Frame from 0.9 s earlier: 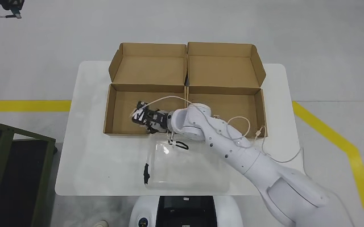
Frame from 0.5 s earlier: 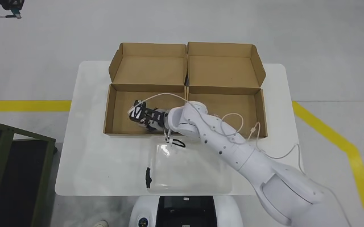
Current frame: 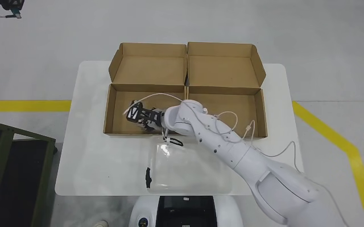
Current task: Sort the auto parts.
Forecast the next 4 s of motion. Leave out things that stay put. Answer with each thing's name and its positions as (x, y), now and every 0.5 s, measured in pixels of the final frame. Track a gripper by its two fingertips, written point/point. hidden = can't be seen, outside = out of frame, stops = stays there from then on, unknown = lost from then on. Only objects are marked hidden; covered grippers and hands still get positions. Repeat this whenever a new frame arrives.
robot's right gripper: (139, 124)/(142, 116) (134, 126)/(140, 109) (119, 128)/(129, 94) (137, 133)/(155, 93) (181, 123)/(210, 90) (227, 125)/(264, 106) (240, 127)/(279, 112) stops

